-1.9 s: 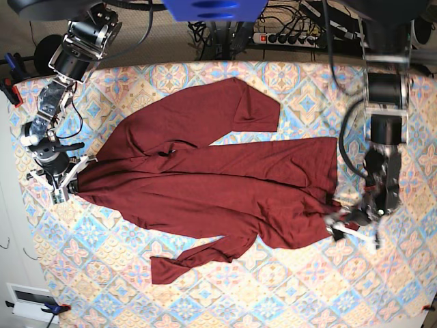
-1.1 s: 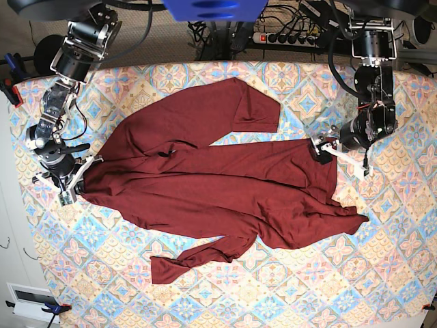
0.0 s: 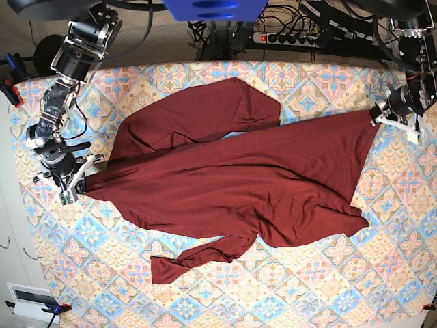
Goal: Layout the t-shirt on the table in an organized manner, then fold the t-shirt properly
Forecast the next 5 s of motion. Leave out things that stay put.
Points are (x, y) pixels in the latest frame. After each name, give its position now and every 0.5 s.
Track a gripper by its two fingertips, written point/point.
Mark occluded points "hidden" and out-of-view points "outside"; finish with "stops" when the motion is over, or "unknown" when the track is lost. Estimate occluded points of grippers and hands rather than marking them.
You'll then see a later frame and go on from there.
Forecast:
robot's left gripper: (373, 113)/(372, 113) (369, 106)/(368, 106) (359, 98)/(358, 99) (358, 99)/(357, 99) (357, 111)/(356, 112) (355, 107)/(355, 107) (354, 98)/(350, 102) (347, 88)/(343, 92) (305, 76)/(301, 79) (241, 77)/(232, 81) (236, 75)/(216, 83)
robot's right gripper: (80, 184)/(80, 184) (81, 184)/(80, 184) (76, 171)/(73, 171) (87, 155)/(76, 160) (125, 113)/(116, 121) (201, 78)/(196, 89) (207, 92)/(203, 103) (207, 91)/(202, 103) (205, 99)/(200, 111) (171, 116)/(164, 127) (171, 117)/(164, 128)

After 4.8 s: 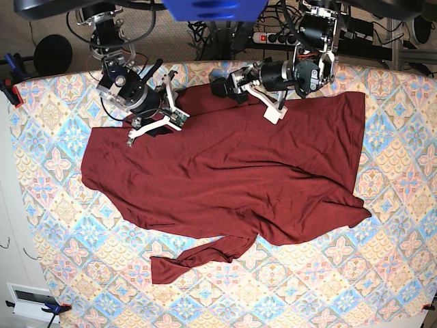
robot's left gripper: (236, 75)/(215, 84) (229, 77)/(215, 84) (232, 74)/(220, 80) (237, 62)/(224, 70) (242, 70)/(229, 78) (245, 87)/(233, 95) (238, 72)/(237, 73) (260, 61)/(259, 61) (261, 45)/(241, 52) (255, 54)/(237, 62) (253, 67)/(236, 76)

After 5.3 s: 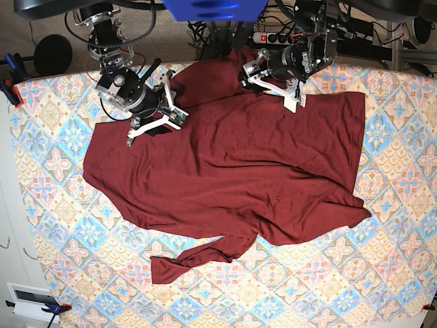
dark red long-sleeved shirt: (229, 163) (229, 163) (229, 163) (231, 164) (233, 165) (234, 165) (235, 165) (233, 166) (230, 169) (226, 171) (224, 172)
robot's left gripper: (254, 68)/(237, 77) (246, 73)/(233, 80) (247, 75)/(246, 75) (268, 78)/(267, 78) (284, 87)/(284, 88) (285, 88)/(285, 88) (295, 80)/(295, 80) (321, 86)/(320, 87) (353, 103)/(352, 103) (355, 107)/(354, 108) (337, 100)/(336, 101)
robot's right gripper: (169, 117)/(162, 128) (169, 117)/(162, 128) (168, 118)/(161, 129) (164, 119)/(157, 130) (159, 134)/(151, 144) (153, 118)/(145, 128) (150, 124)/(143, 132) (138, 127)/(130, 135) (123, 130)/(115, 138) (98, 141)/(89, 148) (82, 132)/(72, 137)

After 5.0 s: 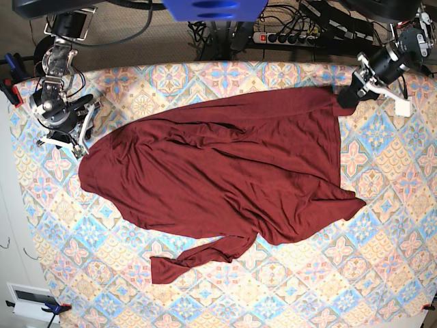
dark red long-sleeved shirt: (224, 172) (224, 172) (223, 172) (223, 172) (223, 172) (223, 172) (223, 172) (216, 169) (206, 164) stops
robot's left gripper: (337, 100)/(336, 101) (332, 120)/(331, 120) (316, 98)/(315, 99) (317, 89)/(314, 93) (322, 86)/(314, 96) (322, 86)/(314, 96) (325, 86)/(316, 97) (323, 83)/(315, 93) (323, 85)/(314, 93) (325, 89)/(314, 104) (307, 89)/(298, 106)
robot's right gripper: (82, 132)/(72, 137) (76, 157)/(63, 164) (77, 158)/(64, 164) (77, 158)/(64, 164) (91, 159)/(78, 163) (92, 153)/(77, 155) (93, 164)/(83, 164) (63, 140)/(63, 140) (48, 129)/(47, 129) stops

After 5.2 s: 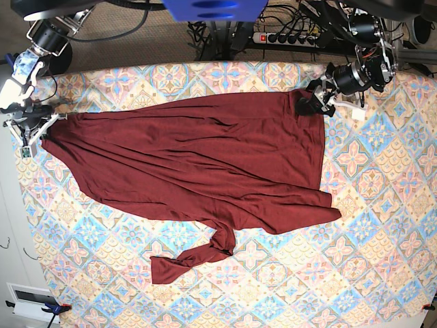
dark red long-sleeved shirt: (206, 164) (206, 164) (212, 150) (212, 151) (212, 151) (212, 153) (210, 155) (207, 156) (207, 165) stops
robot's left gripper: (305, 89)/(296, 103) (304, 95)/(303, 96) (344, 83)/(343, 84) (367, 81)/(366, 82) (366, 111)/(366, 112) (370, 102)/(369, 103) (379, 111)/(379, 112) (359, 137)/(359, 138) (351, 147)/(351, 148) (345, 139)/(344, 140) (333, 134)/(331, 139)
robot's right gripper: (48, 129)/(47, 129) (48, 129)/(47, 129) (50, 114)/(49, 114) (53, 102)/(52, 103) (53, 102)/(52, 102) (49, 106)/(49, 107) (45, 111)/(44, 111) (47, 107)/(46, 107) (43, 126)/(42, 127) (49, 123)/(48, 123) (52, 121)/(43, 121)

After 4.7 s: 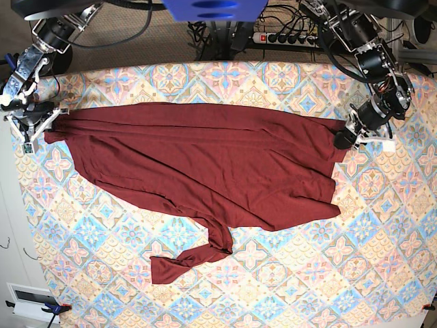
robot's left gripper: (335, 141)/(334, 143) (340, 132)/(338, 138) (344, 136)/(342, 141) (344, 137)/(342, 142) (347, 143)/(344, 148) (364, 153)/(360, 157) (347, 116)/(339, 130) (333, 123)/(328, 143) (320, 132)/(318, 148) (320, 137)/(320, 138) (320, 136)/(320, 137)
robot's right gripper: (52, 121)/(45, 121) (53, 121)/(43, 121) (45, 125)/(34, 125) (51, 131)/(39, 131) (55, 134)/(43, 135) (46, 140)/(34, 142) (54, 140)/(41, 143) (55, 142)/(43, 144) (55, 139)/(43, 142) (45, 118)/(34, 118) (62, 101)/(49, 98)

